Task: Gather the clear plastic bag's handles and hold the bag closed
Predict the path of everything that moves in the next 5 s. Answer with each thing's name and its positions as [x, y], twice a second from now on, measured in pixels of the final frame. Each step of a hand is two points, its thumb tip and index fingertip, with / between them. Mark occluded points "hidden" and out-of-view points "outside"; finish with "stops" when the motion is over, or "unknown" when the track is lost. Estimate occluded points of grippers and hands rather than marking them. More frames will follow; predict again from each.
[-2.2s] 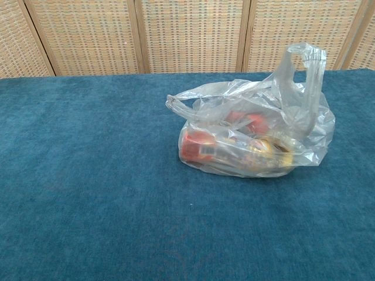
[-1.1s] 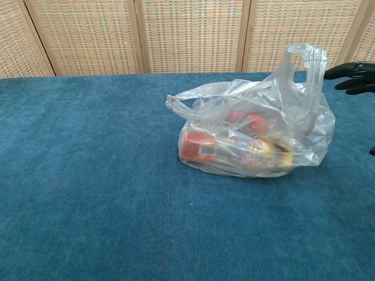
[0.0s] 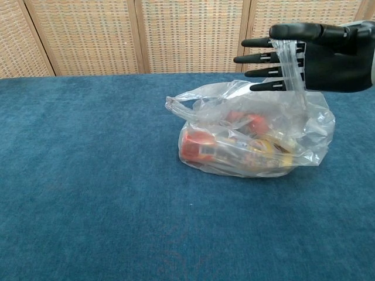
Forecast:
clear plastic bag with groceries: [257, 123] [259, 118] [260, 118] [260, 117] [261, 117] [261, 117] [261, 117] [260, 115] [257, 111] [254, 105] [253, 101]
left robot hand: outside outside outside [110, 109]/[135, 56] [158, 109]/[185, 68] [167, 115]/[191, 83] [184, 111]/[192, 102] [182, 87]/[190, 80] [178, 51]/[185, 39] [171, 18]/[175, 9] outside
right robot hand: [271, 32]/[242, 43] [330, 0]/[240, 3] [343, 0]/[248, 7] [349, 0]/[257, 0] [351, 0]/[262, 0] [353, 0]/[265, 0] [355, 0]/[267, 0] [359, 0]/[270, 2] [359, 0]/[270, 2] [358, 0]/[268, 2] [354, 0]/[264, 1]

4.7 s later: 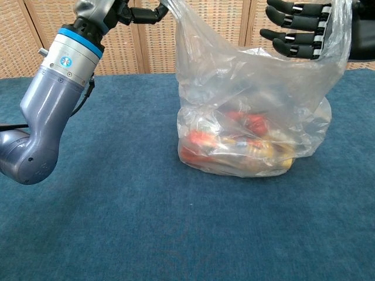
right robot hand: [357, 0]/[267, 1] [352, 0]/[262, 0] [343, 0]/[255, 0] [328, 0]/[243, 0] [313, 0]/[229, 0] [301, 0]/[219, 0] [289, 0]/[211, 0] [276, 0]/[201, 0] [268, 0]/[197, 0] [262, 0]/[194, 0] [250, 0]/[199, 0]

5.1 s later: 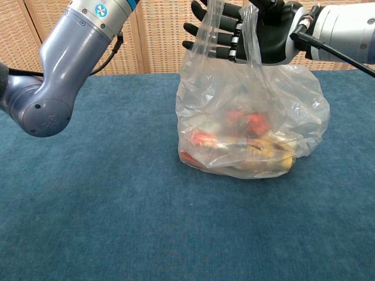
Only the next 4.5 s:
clear plastic bag with groceries: [248, 106] [248, 107] [252, 106] [254, 106] [256, 105] [256, 99] [254, 93] [254, 90] [253, 88] [255, 87]
right robot hand: [247, 0]/[200, 0] [249, 0]/[205, 0] [267, 0]/[216, 0] [281, 0]/[225, 0] [289, 0]/[232, 0] [296, 0]/[239, 0] outside outside outside outside

